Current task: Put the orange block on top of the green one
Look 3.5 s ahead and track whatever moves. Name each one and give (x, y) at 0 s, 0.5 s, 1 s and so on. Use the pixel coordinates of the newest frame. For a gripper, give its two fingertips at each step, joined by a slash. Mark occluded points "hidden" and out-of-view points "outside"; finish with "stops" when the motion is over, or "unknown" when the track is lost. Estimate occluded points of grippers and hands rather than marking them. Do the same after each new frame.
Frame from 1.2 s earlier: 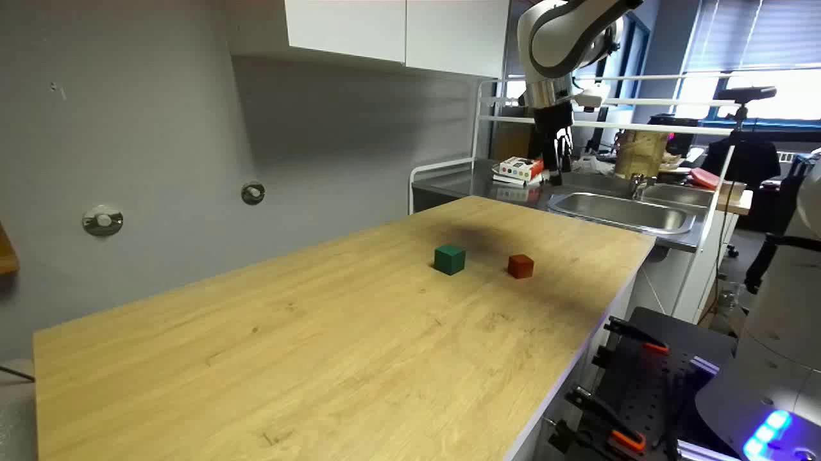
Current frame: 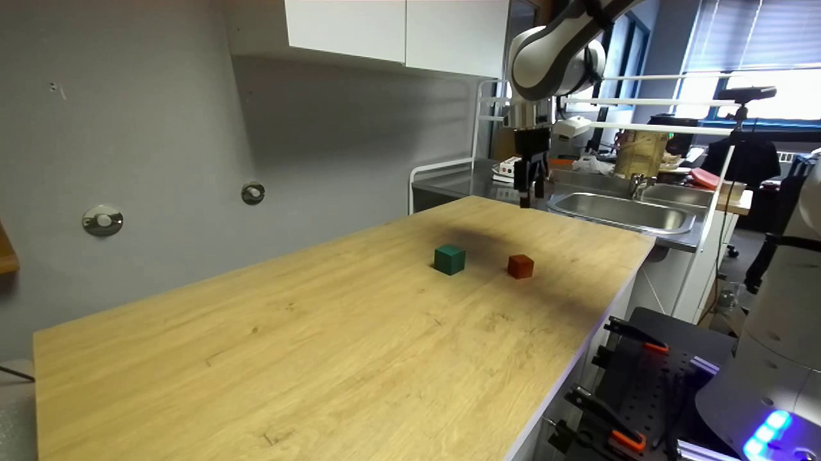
orange block: (521, 266) (521, 266) (521, 266) (520, 266) (510, 255) (495, 248) (475, 245) (456, 241)
robot gripper: (525, 207)/(540, 197) (498, 242)/(517, 234) (502, 261)/(522, 253) (511, 262)/(528, 257) (501, 251)/(516, 246) (486, 244)/(500, 239) (466, 241)/(480, 236) (447, 238)/(460, 233)

